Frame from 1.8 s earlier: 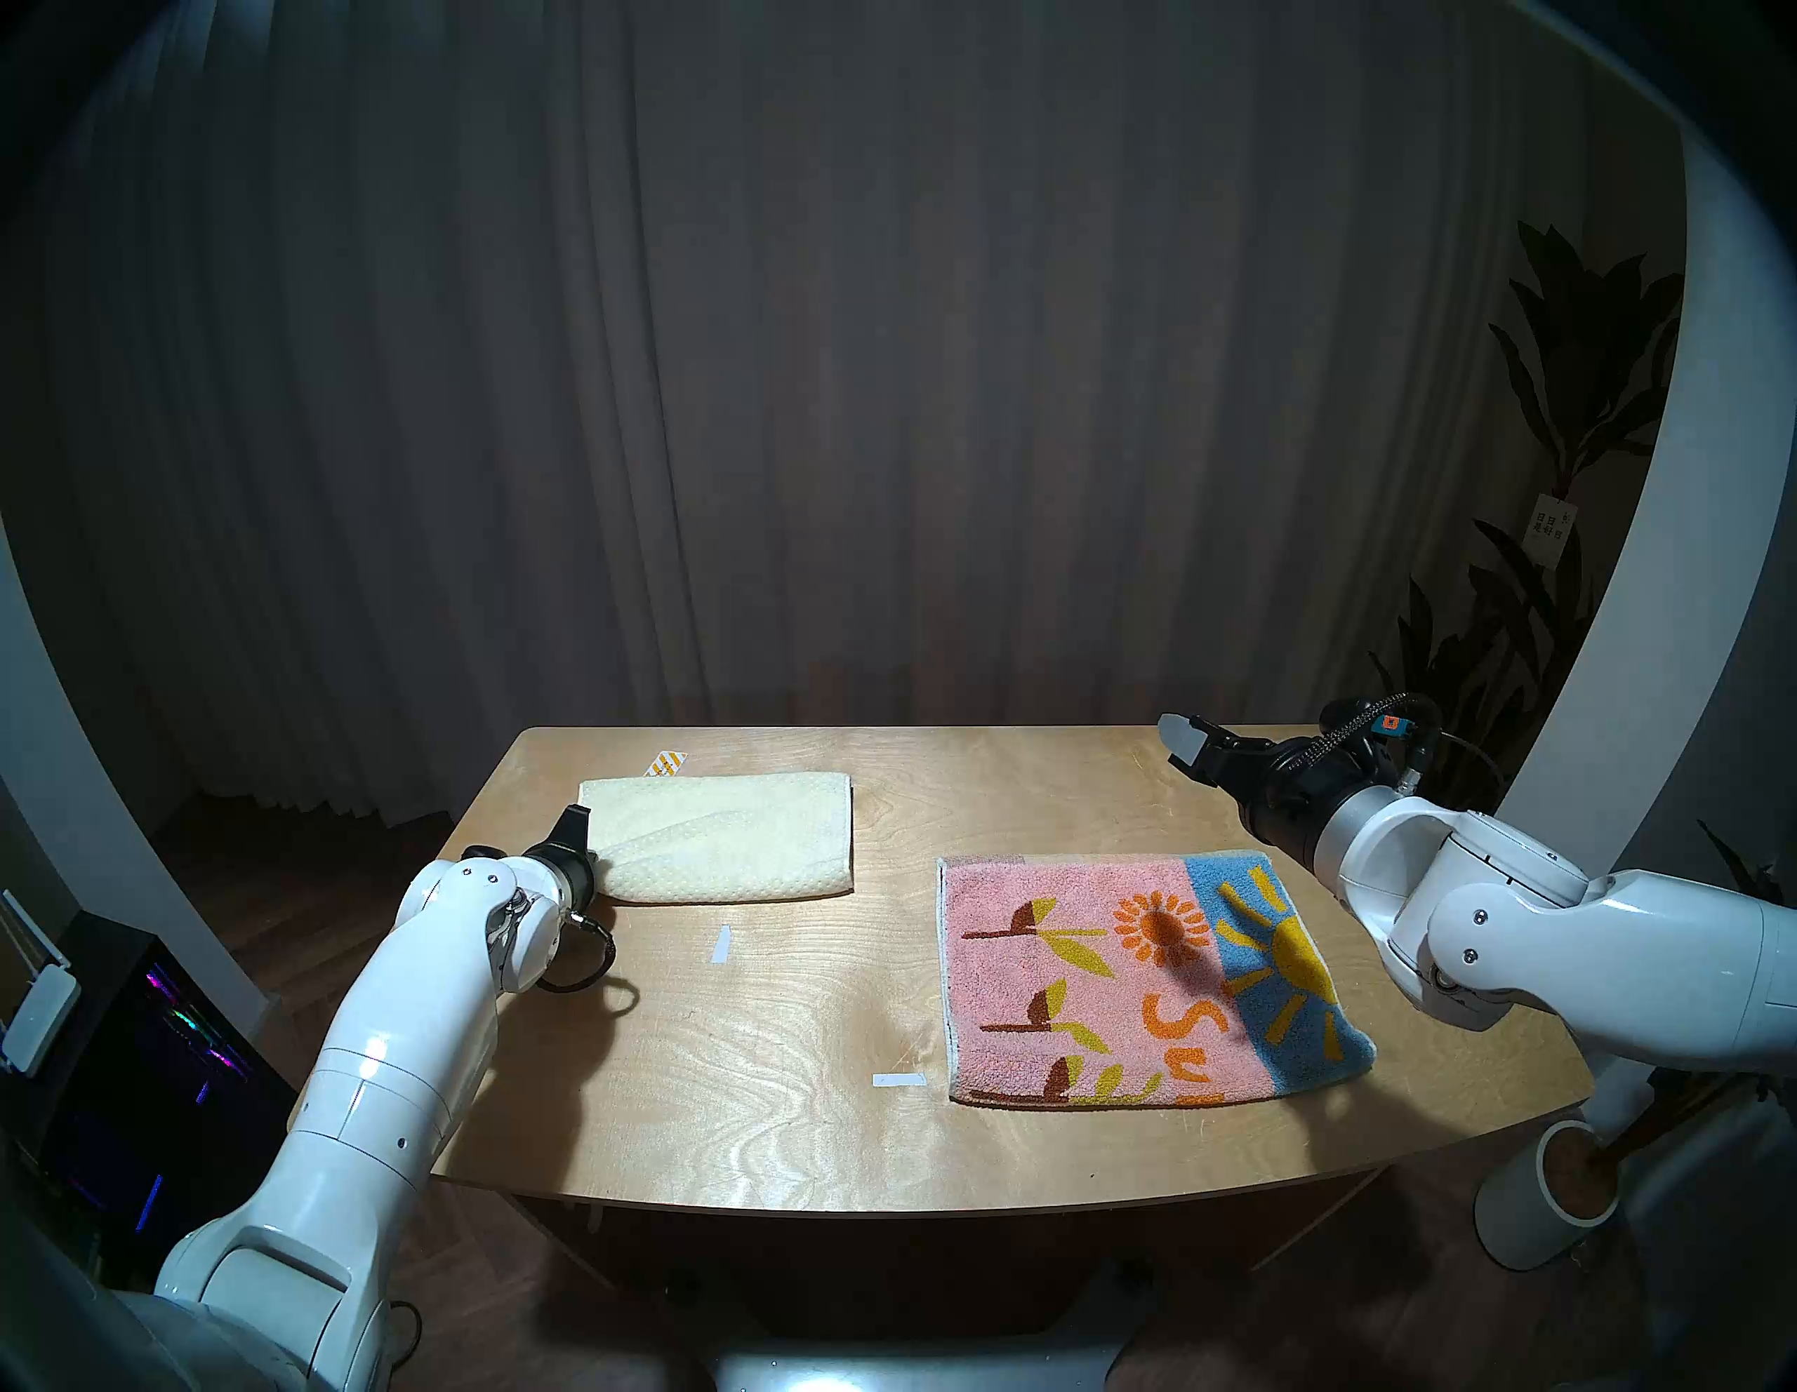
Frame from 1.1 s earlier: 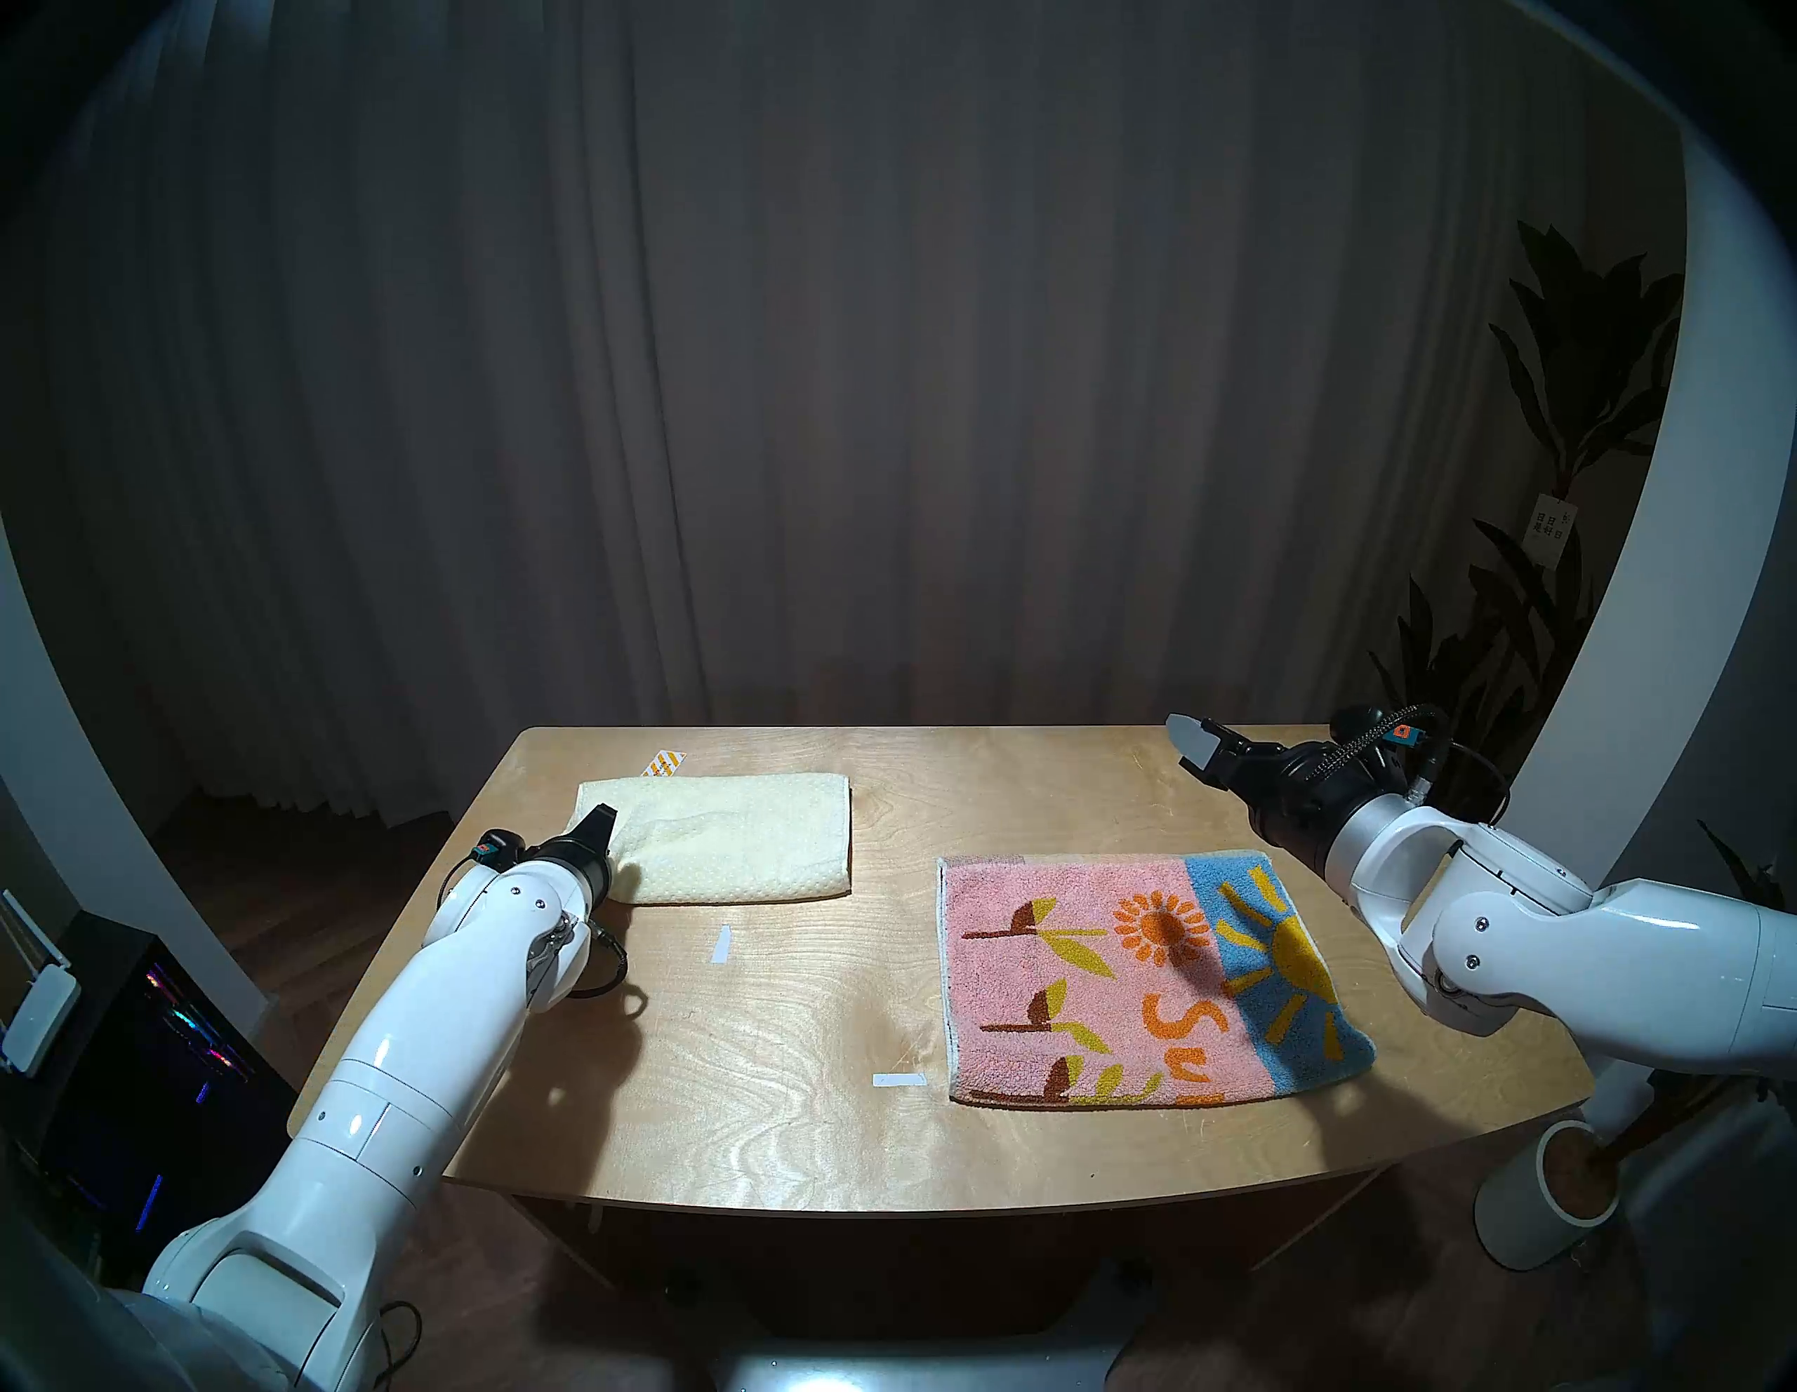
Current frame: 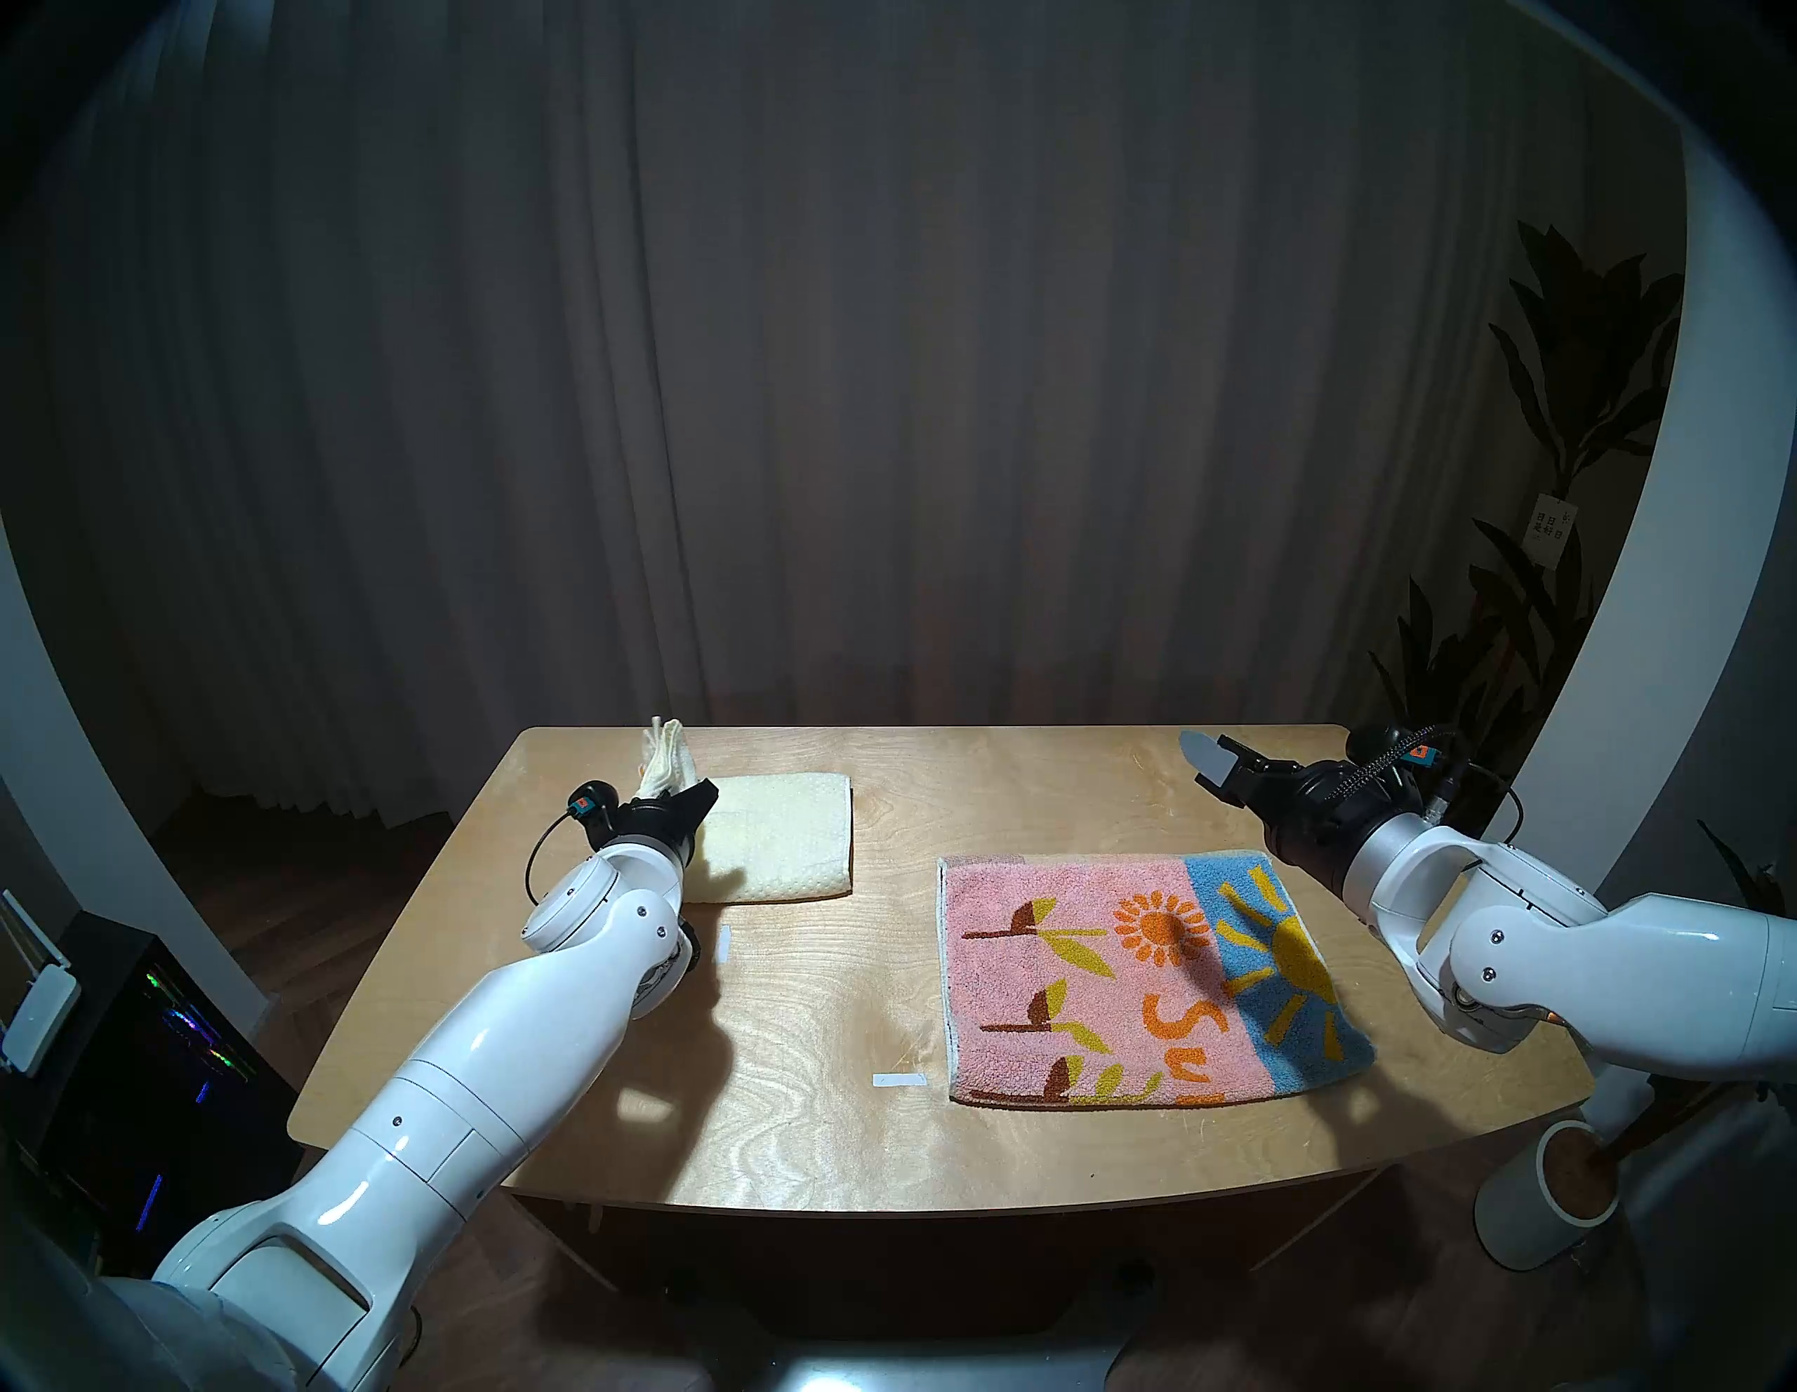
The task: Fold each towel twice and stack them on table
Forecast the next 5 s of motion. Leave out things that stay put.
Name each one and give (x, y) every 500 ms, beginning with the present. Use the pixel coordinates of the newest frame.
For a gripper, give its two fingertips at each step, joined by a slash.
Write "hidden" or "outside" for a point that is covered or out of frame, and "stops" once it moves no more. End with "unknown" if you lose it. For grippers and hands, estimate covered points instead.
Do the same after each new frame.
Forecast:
cream towel: (741, 828) (753, 822) (764, 819) (776, 823) (786, 827) stops
robot's left gripper: (670, 797)/(674, 794) (708, 787)/(712, 785) (750, 792)/(754, 790) (780, 801)/(785, 799) (806, 820)/(811, 819) (788, 829)/(852, 810) (816, 821)/(886, 801) (816, 825)/(866, 775) (843, 876)/(881, 814) (867, 933)/(903, 864) (871, 988)/(904, 913)
robot's right gripper: (1239, 760)/(1182, 734) (1249, 763)/(1194, 736) (1261, 764)/(1207, 736) (1271, 764)/(1217, 736) (1276, 762)/(1223, 735) (1280, 759)/(1228, 731) (1282, 757)/(1229, 731) (1274, 777)/(1226, 746) (1266, 828)/(1225, 785) (1238, 895)/(1202, 846) (1293, 895)/(1259, 847)

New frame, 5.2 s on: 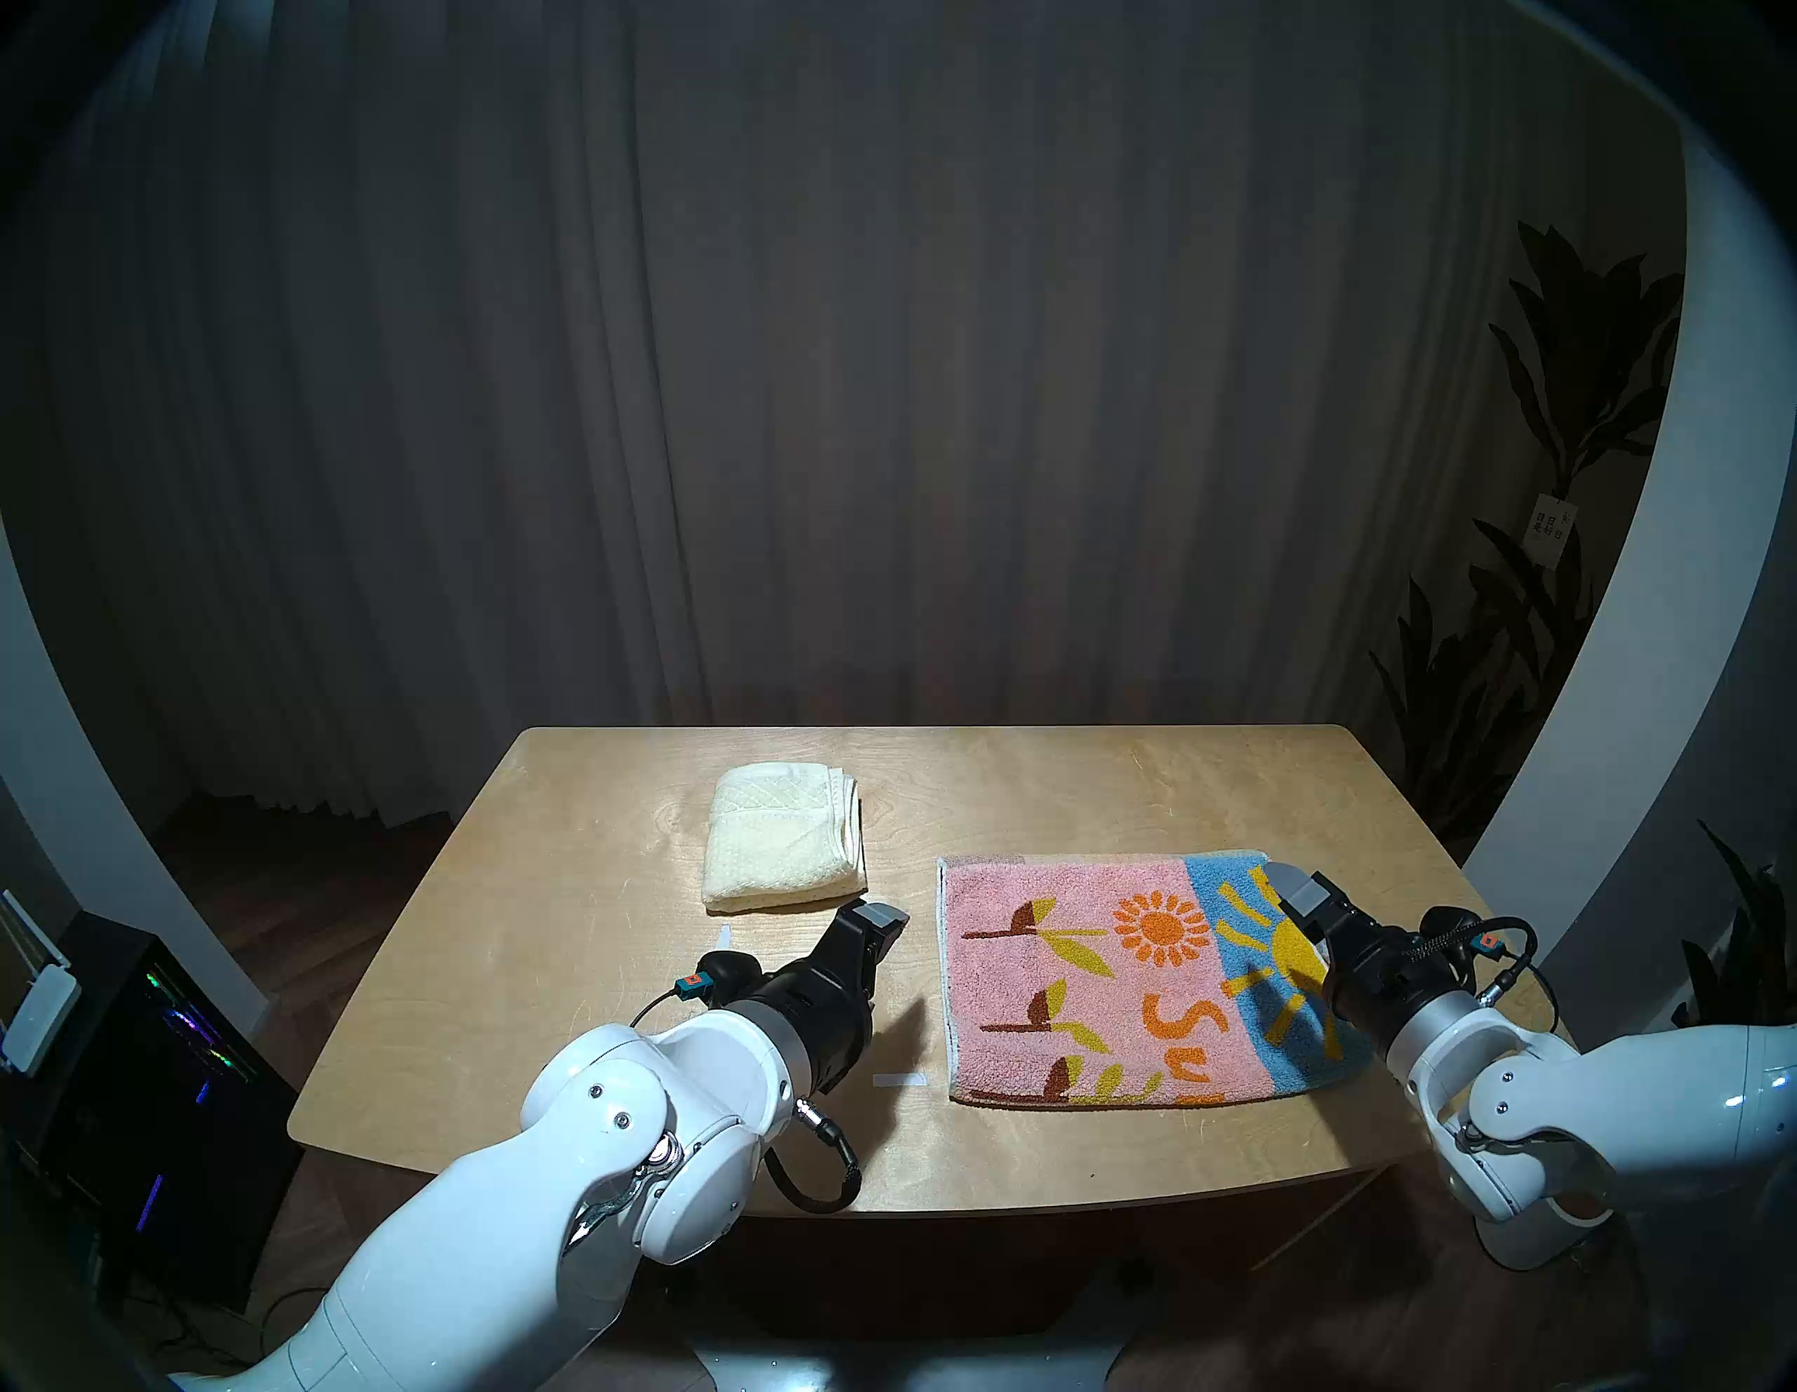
robot's left gripper: (876, 999)/(906, 922) (889, 1034)/(918, 953) (902, 1065)/(932, 982) (921, 1100)/(954, 1017) (960, 1131)/(995, 1048) (975, 1123)/(1009, 1041) (1002, 1128)/(1038, 1045) (1000, 1120)/(1036, 1040) (998, 1104)/(1034, 1026) (998, 1094)/(1035, 1017) (999, 1089)/(1036, 1013)
robot's right gripper: (1298, 910)/(1265, 862) (1268, 967)/(1240, 917) (1250, 976)/(1230, 924) (1261, 1003)/(1243, 949) (1295, 1027)/(1277, 974) (1318, 1050)/(1302, 998) (1330, 1074)/(1317, 1024) (1339, 1085)/(1330, 1037) (1365, 1086)/(1360, 1039) (1384, 1055)/(1390, 1008) (1385, 1053)/(1401, 1002)

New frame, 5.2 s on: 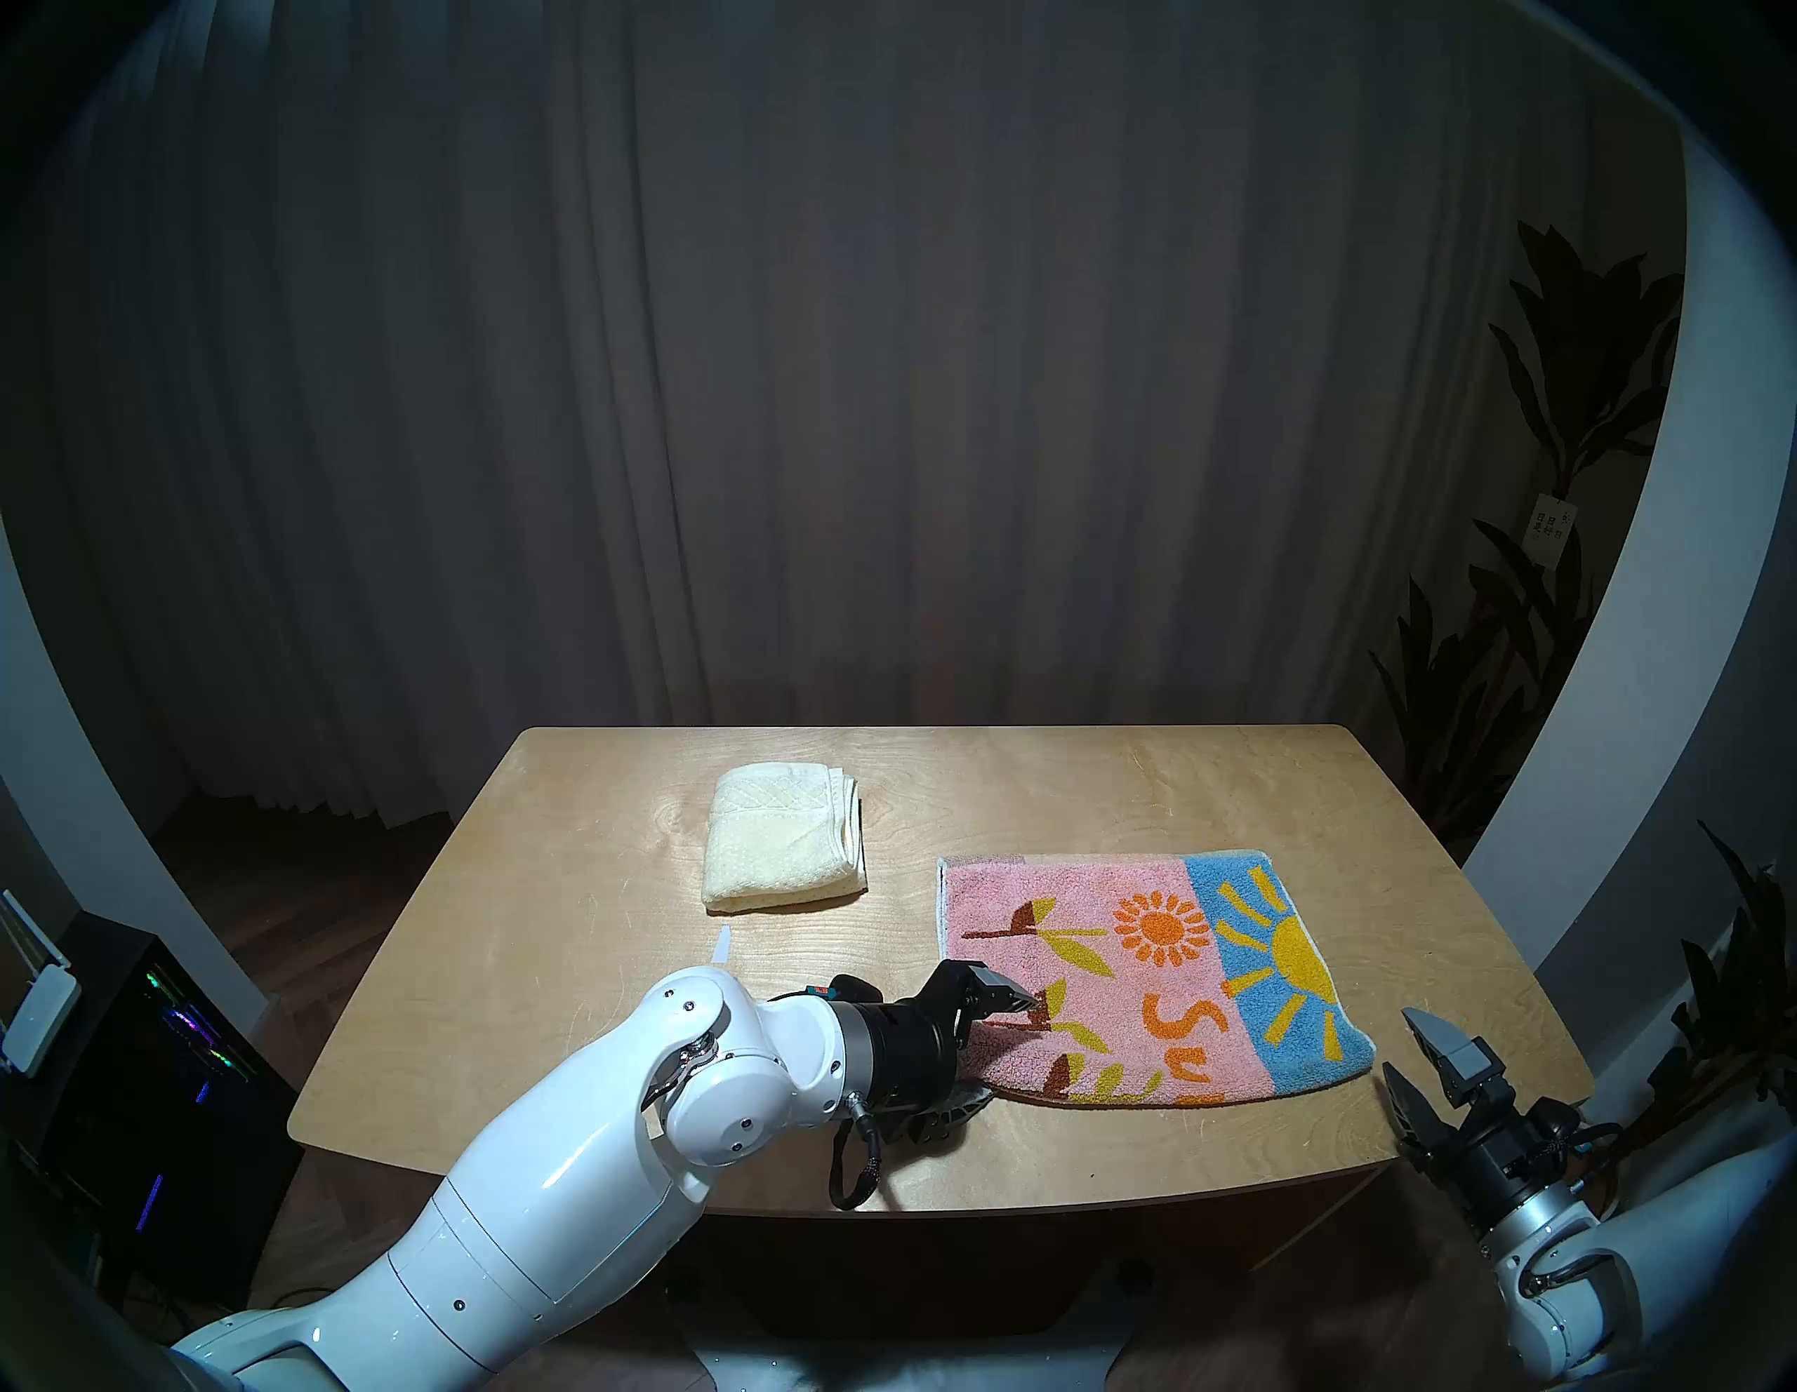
robot's left gripper: (999, 1087)/(1036, 1011) (999, 1086)/(1036, 1009) (997, 1083)/(1034, 1007) (995, 1081)/(1031, 1005) (991, 1078)/(1027, 1001) (986, 1074)/(1022, 997) (984, 1071)/(1020, 994) (982, 1070)/(1018, 993) stops
robot's right gripper: (1384, 1064)/(1401, 1013) (1375, 1064)/(1392, 1010) (1363, 1061)/(1375, 1003) (1360, 1061)/(1367, 1003) (1343, 1071)/(1348, 1012) (1337, 1080)/(1341, 1019) stops

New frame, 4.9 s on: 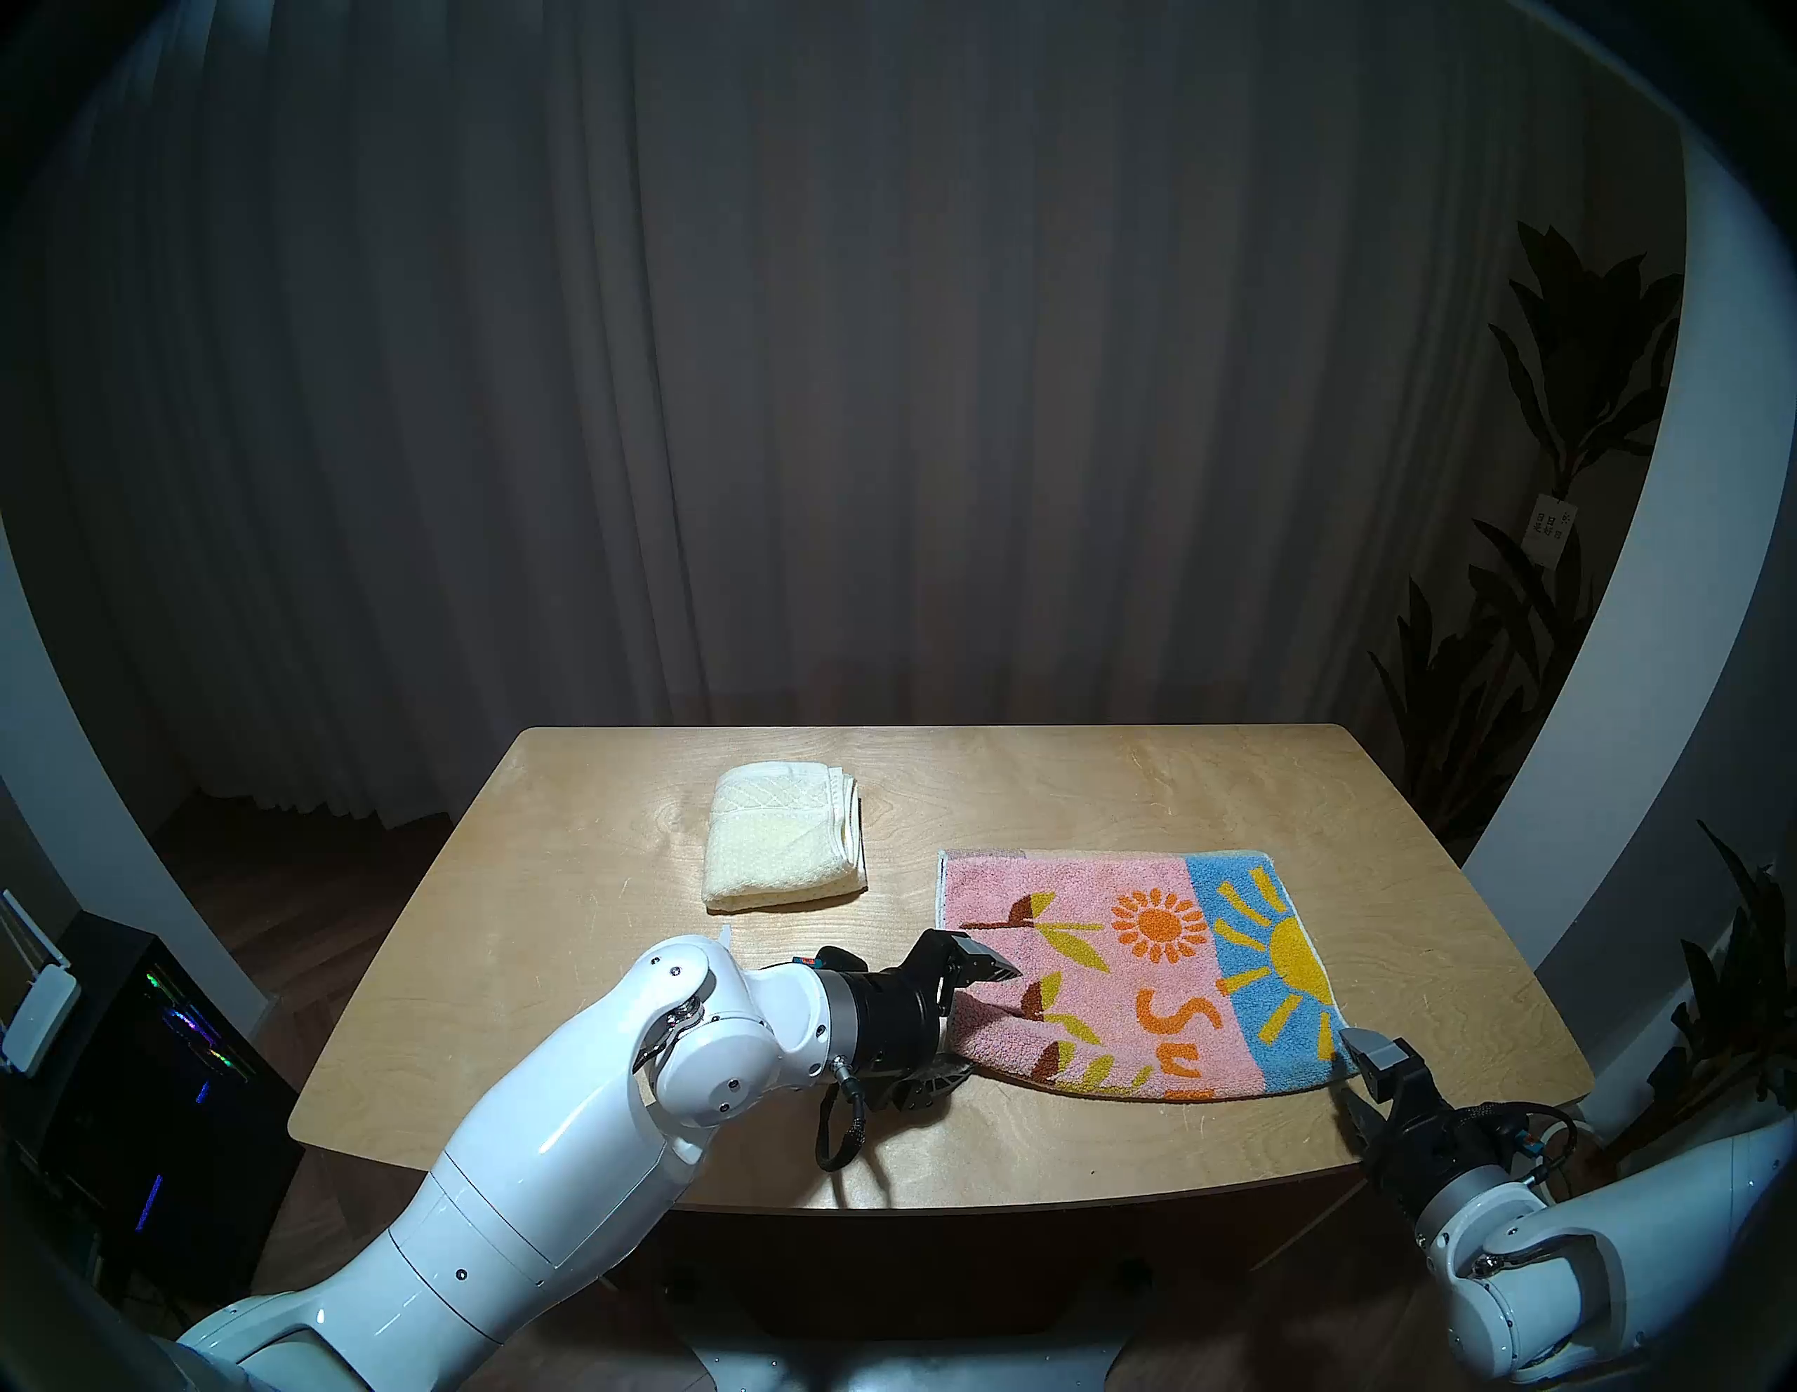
robot's left gripper: (983, 1057)/(1019, 981) (979, 1053)/(1015, 978) (979, 1054)/(1015, 978) (981, 1054)/(1017, 979) (987, 1059)/(1024, 984) (997, 1066)/(1034, 991) (1007, 1073)/(1045, 998) (1018, 1081)/(1058, 1006) stops
robot's right gripper: (1343, 1088)/(1339, 1032) (1343, 1085)/(1337, 1018) (1311, 940)/(1316, 868) (1307, 914)/(1313, 841) (1308, 981)/(1307, 903) (1307, 1039)/(1301, 958) (1296, 1068)/(1289, 984) (1308, 1122)/(1296, 1036) (1337, 1096)/(1323, 1014) (1377, 1065)/(1362, 987) (1375, 1053)/(1359, 975)

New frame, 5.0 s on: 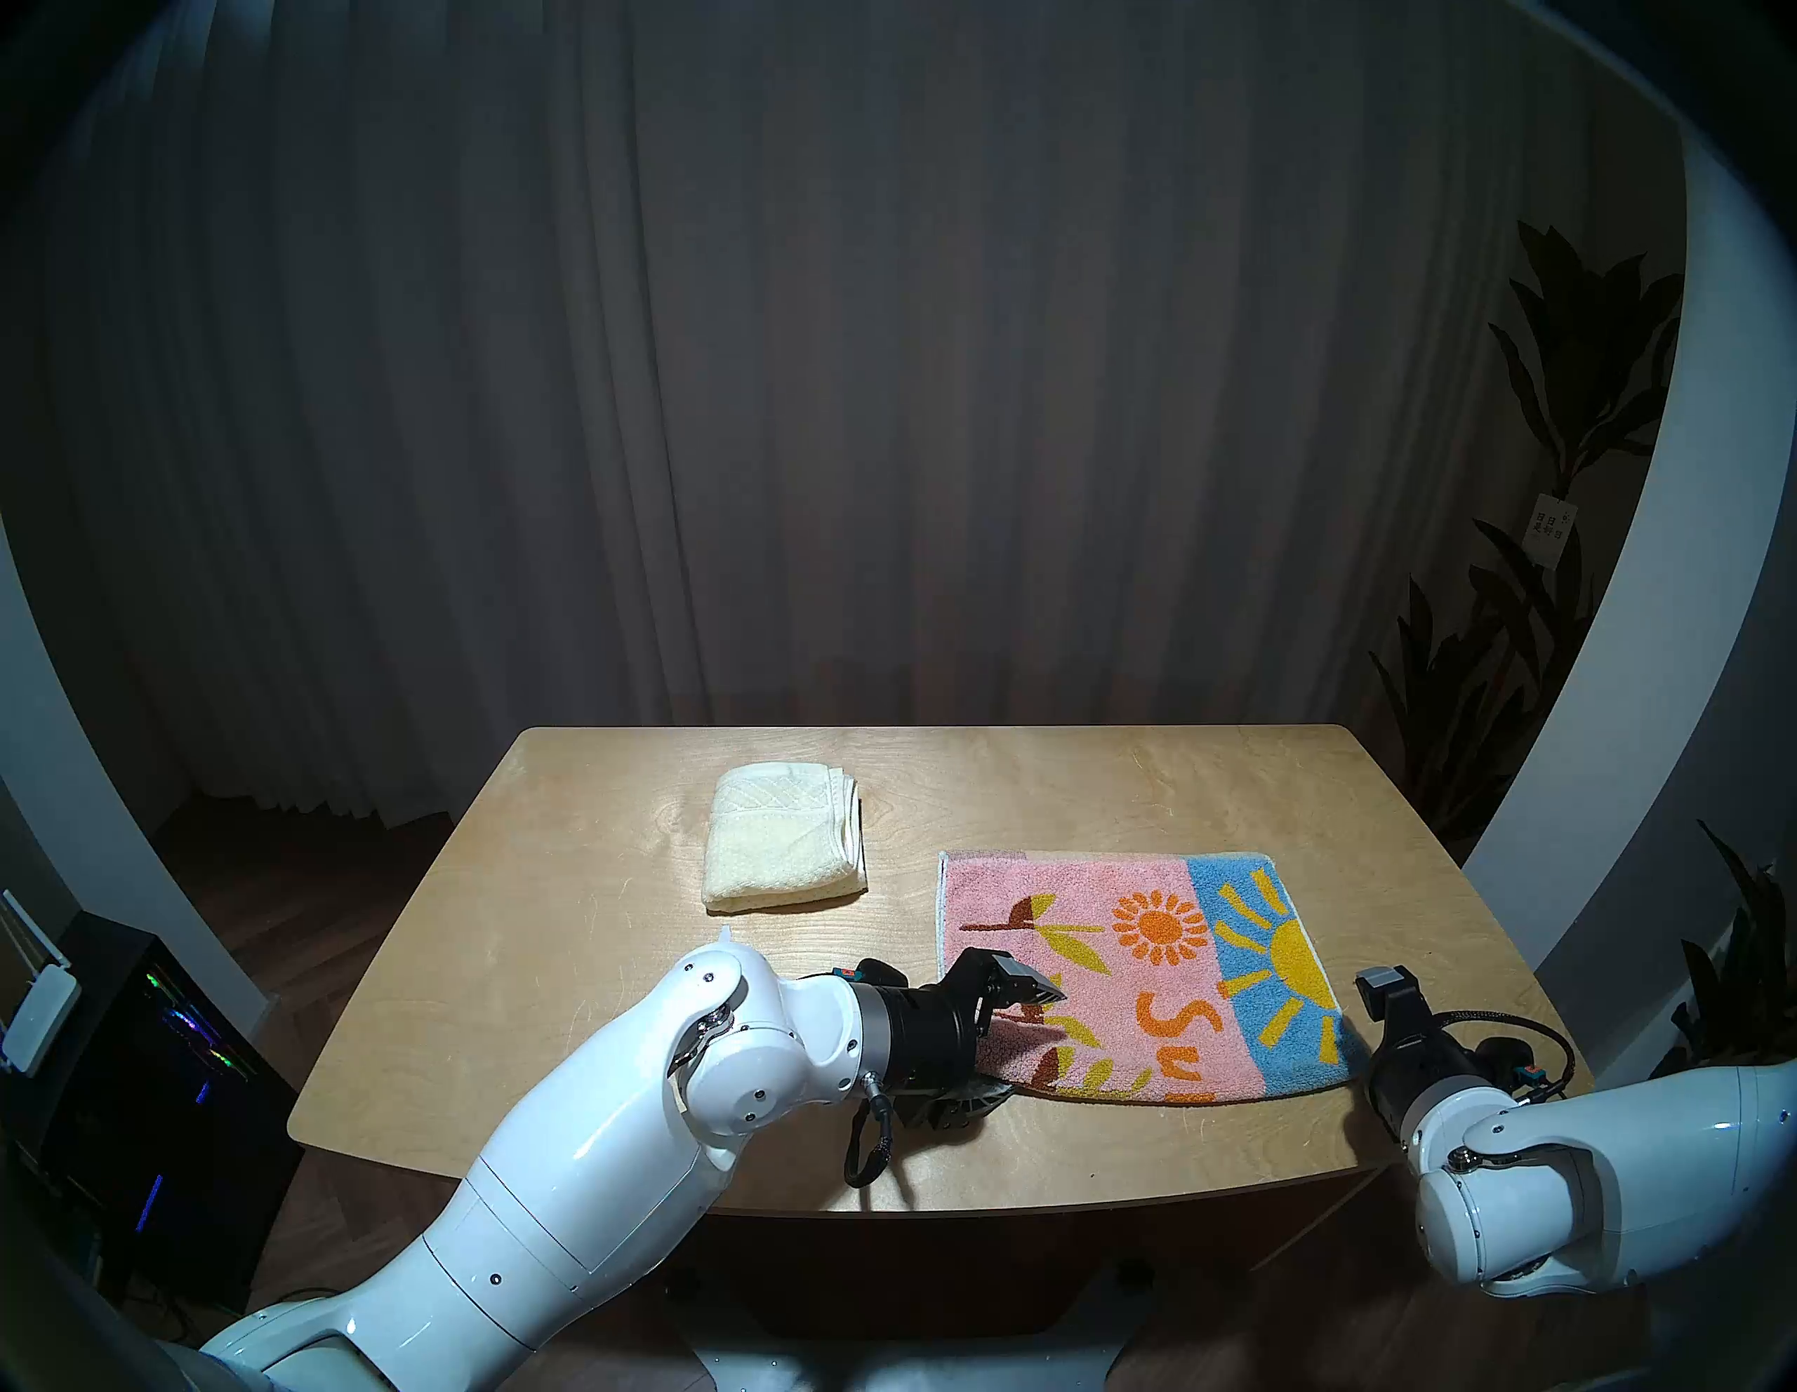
pink patterned towel: (1137, 977) (1137, 977) (1137, 977) (1137, 977) (1137, 977) (1137, 977) (1137, 977) (1137, 974) (1137, 971) (1137, 949) (1140, 921)
robot's left gripper: (1023, 1080)/(1063, 1005) (1022, 1079)/(1061, 1004) (1023, 1079)/(1062, 1004) (1024, 1079)/(1062, 1004) (1022, 1077)/(1061, 1001) (1016, 1069)/(1054, 994) (1016, 1064)/(1053, 988) (1012, 1061)/(1044, 998) (1019, 1041)/(1025, 1031) (1016, 1017)/(1020, 1010) (1022, 972)/(1026, 965)
robot's right gripper: (1375, 1053)/(1359, 975) (1356, 1062)/(1341, 982) (1347, 1081)/(1331, 999) (1346, 1089)/(1328, 1007) (1345, 1079)/(1327, 997) (1340, 1062)/(1322, 980) (1341, 1067)/(1323, 995) (1338, 1044)/(1333, 1025) (1338, 1032)/(1337, 1029) (1338, 978)/(1337, 975) (1353, 926)/(1352, 924)

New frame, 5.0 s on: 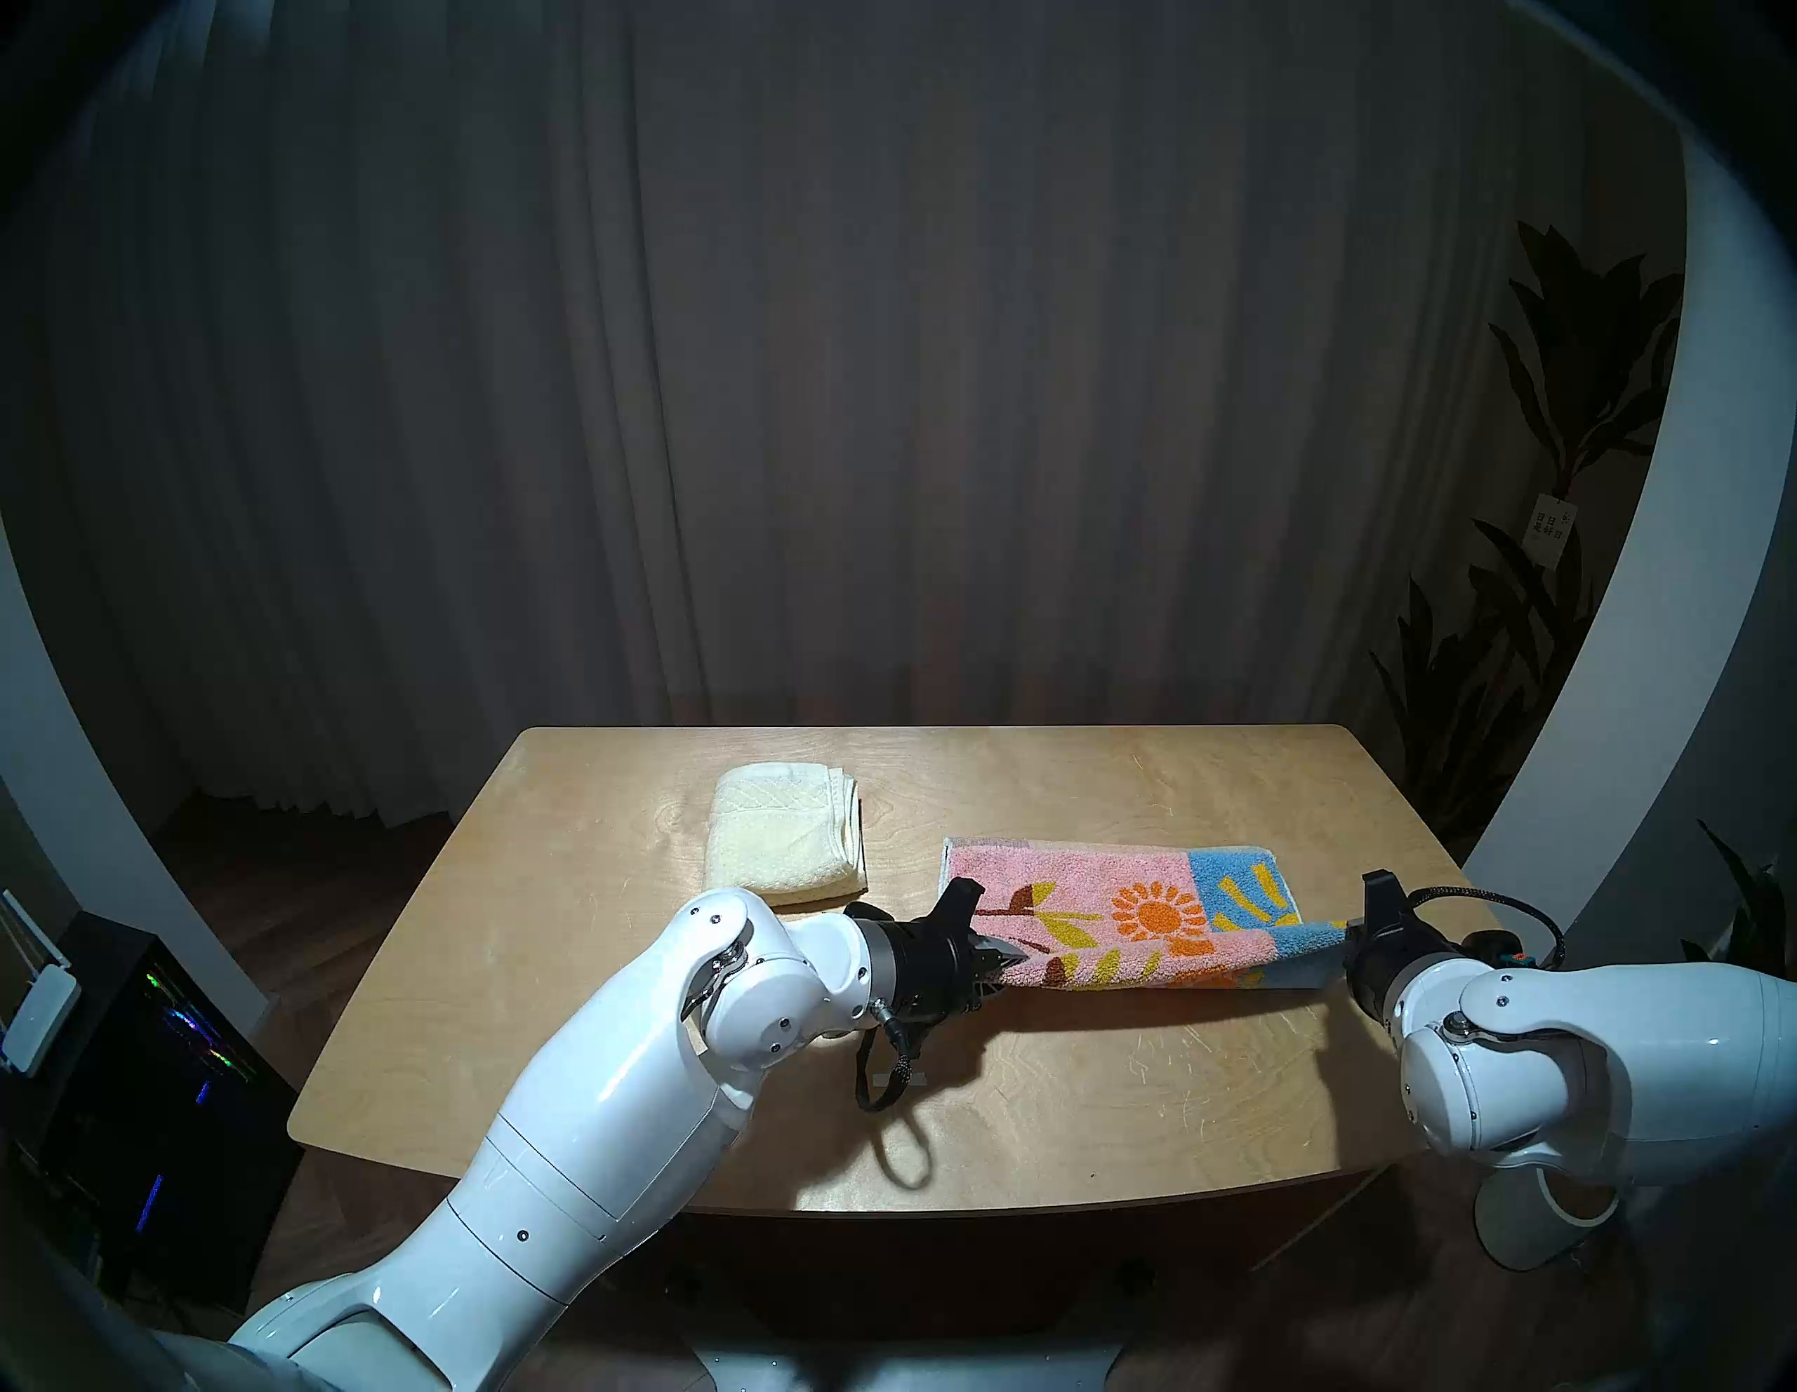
pink patterned towel: (1140, 921) (1141, 915) (1142, 910) (1143, 905) (1143, 902) (1143, 899) (1131, 890) (1116, 882) stops
robot's left gripper: (1022, 972)/(1026, 965) (1020, 949)/(1023, 941) (1014, 932)/(1017, 924) (1009, 896)/(1012, 889) (1008, 885)/(1010, 878) (1011, 872)/(1014, 866) (1008, 856)/(1011, 850) (987, 855)/(997, 835) (983, 850)/(1018, 785) (986, 782)/(1015, 712) (936, 755)/(966, 686)
robot's right gripper: (1353, 926)/(1352, 924) (1351, 894)/(1351, 892) (1343, 880)/(1343, 877) (1334, 853)/(1334, 851) (1324, 841)/(1323, 838) (1321, 847)/(1320, 845) (1315, 838)/(1311, 828) (1331, 840)/(1320, 815) (1327, 835)/(1317, 811) (1298, 850)/(1272, 776) (1263, 847)/(1240, 772)

